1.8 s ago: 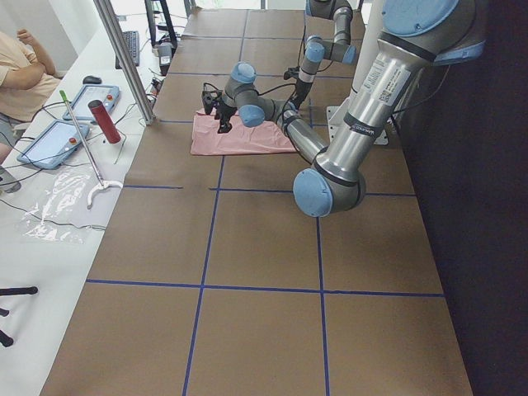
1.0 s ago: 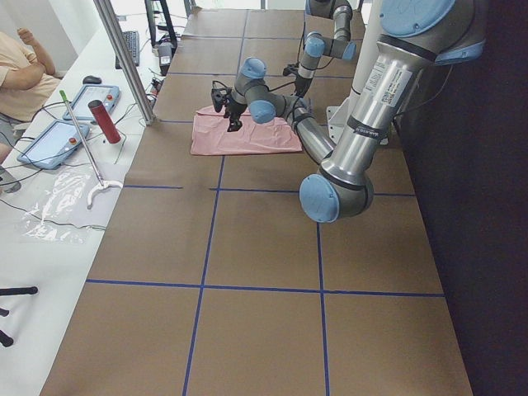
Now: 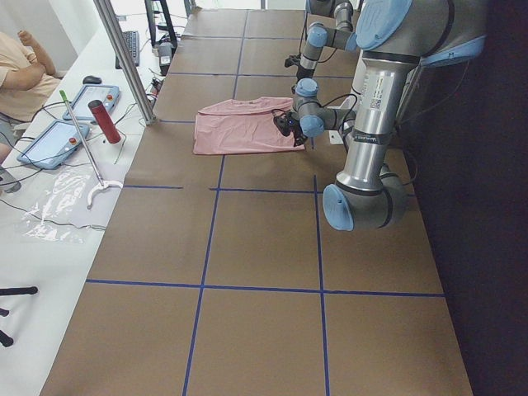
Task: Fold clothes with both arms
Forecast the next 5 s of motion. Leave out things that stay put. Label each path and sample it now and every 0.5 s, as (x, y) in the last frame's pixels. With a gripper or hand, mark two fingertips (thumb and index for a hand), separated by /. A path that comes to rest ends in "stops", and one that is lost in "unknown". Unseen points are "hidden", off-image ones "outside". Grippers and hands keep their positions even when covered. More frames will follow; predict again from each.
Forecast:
person's hand: (18, 36)/(19, 32) (18, 36)/(19, 32) (17, 36)/(16, 32) (16, 36)/(14, 31) (17, 36)/(15, 30) (17, 39)/(14, 33) (15, 42)/(13, 38) (14, 46)/(12, 43) (10, 37)/(8, 33) (6, 28)/(4, 21) (2, 20)/(1, 12)
robot's left gripper: (295, 146)/(287, 136) (302, 148)/(296, 140) (305, 149)/(300, 143) (307, 151)/(302, 145) (304, 147)/(304, 147) (309, 129)/(309, 129) (287, 115)/(287, 115) (252, 120)/(252, 120) (238, 127)/(237, 127) (213, 140)/(212, 135) (208, 146)/(206, 131)
robot's right gripper: (296, 101)/(296, 101) (296, 101)/(296, 101) (296, 101)/(296, 101) (295, 101)/(296, 101) (295, 101)/(295, 101) (308, 90)/(308, 89) (295, 75)/(295, 75) (259, 82)/(260, 82) (249, 88)/(249, 88) (222, 100)/(226, 98) (215, 91)/(225, 86)

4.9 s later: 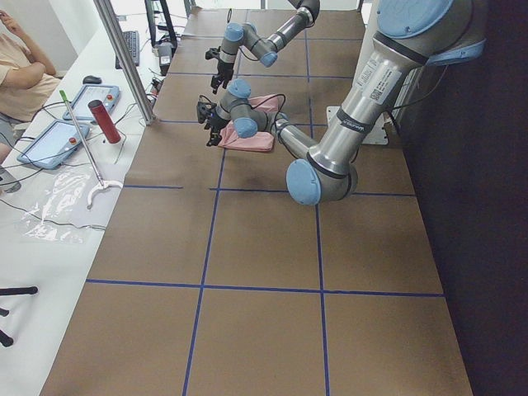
person's hand: (2, 20)/(1, 12) (2, 20)/(1, 13) (3, 21)/(1, 14) (4, 22)/(2, 15) (5, 22)/(3, 17) (9, 23)/(7, 20) (15, 23)/(14, 25) (20, 24)/(20, 29) (22, 27)/(21, 31) (21, 32)/(18, 32) (19, 37)/(17, 32)
robot's left gripper: (208, 146)/(207, 131) (199, 157)/(201, 141) (174, 204)/(188, 184) (170, 248)/(188, 223) (205, 260)/(218, 232) (213, 258)/(226, 229) (214, 253)/(227, 225) (215, 260)/(228, 232) (215, 283)/(226, 253) (215, 285)/(225, 255) (212, 275)/(223, 246)
robot's right gripper: (216, 94)/(224, 89) (215, 70)/(222, 64) (222, 31)/(225, 25) (235, 11)/(235, 5) (242, 9)/(242, 2) (245, 7)/(244, 1) (248, 8)/(247, 1) (250, 9)/(248, 3) stops

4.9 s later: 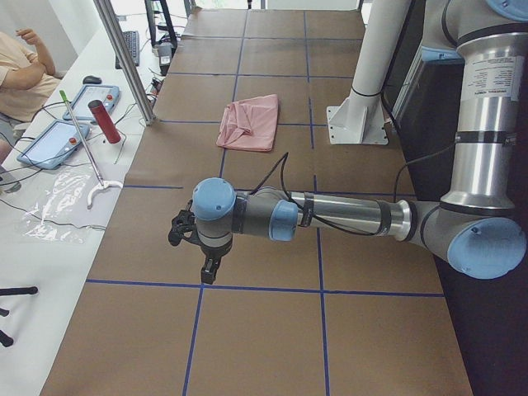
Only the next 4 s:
robot's left gripper: (212, 276)/(223, 247) (212, 267)/(224, 239) (213, 262)/(222, 233) stops

